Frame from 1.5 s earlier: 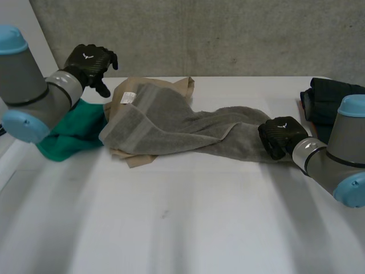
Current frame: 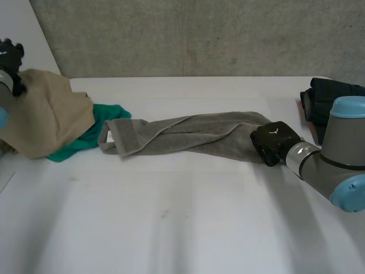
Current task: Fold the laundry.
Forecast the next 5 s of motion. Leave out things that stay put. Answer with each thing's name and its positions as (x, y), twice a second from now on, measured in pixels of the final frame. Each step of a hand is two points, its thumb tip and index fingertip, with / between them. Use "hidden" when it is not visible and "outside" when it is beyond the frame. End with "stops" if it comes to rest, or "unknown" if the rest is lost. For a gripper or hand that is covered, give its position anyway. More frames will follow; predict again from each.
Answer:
gray towel: (202, 138) (202, 138) (202, 138) (196, 134) (190, 120) (184, 106) (209, 130) (217, 137) (216, 137) (214, 130) (206, 98)
left robot hand: (22, 91)/(21, 62) (129, 139)/(139, 118) (131, 144)/(139, 132) (120, 110)/(132, 91) (113, 106)/(121, 91) (105, 103)/(111, 90) (101, 118)/(107, 106) (98, 117)/(105, 105) (96, 120)/(102, 107) (92, 118)/(99, 106) (87, 89)/(93, 77)
right robot hand: (270, 163)/(260, 154) (271, 155)/(257, 130) (266, 167)/(252, 142) (269, 144)/(249, 103) (269, 136)/(252, 109) (268, 128)/(255, 114) (272, 148)/(257, 122) (289, 171)/(280, 146) (295, 170)/(287, 152) (298, 156)/(290, 144) (301, 114)/(294, 103)

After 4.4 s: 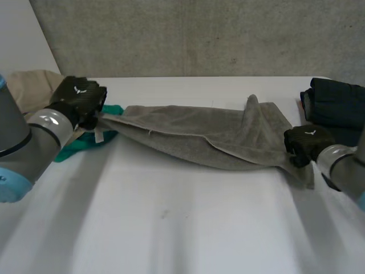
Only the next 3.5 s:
gray towel: (216, 136) (208, 105) (200, 73) (205, 119) (205, 131) (204, 128) (202, 126) (203, 157)
left robot hand: (94, 124)/(100, 111) (88, 95)/(94, 83) (82, 66)/(87, 54) (98, 113)/(104, 102) (100, 124)/(107, 112) (98, 120)/(104, 108) (95, 117)/(101, 105) (77, 176)/(89, 165)
right robot hand: (297, 164)/(289, 152) (301, 123)/(293, 111) (304, 81)/(296, 70) (296, 142)/(286, 124) (293, 157)/(283, 140) (292, 154)/(282, 141) (291, 152)/(281, 141) (317, 186)/(305, 176)

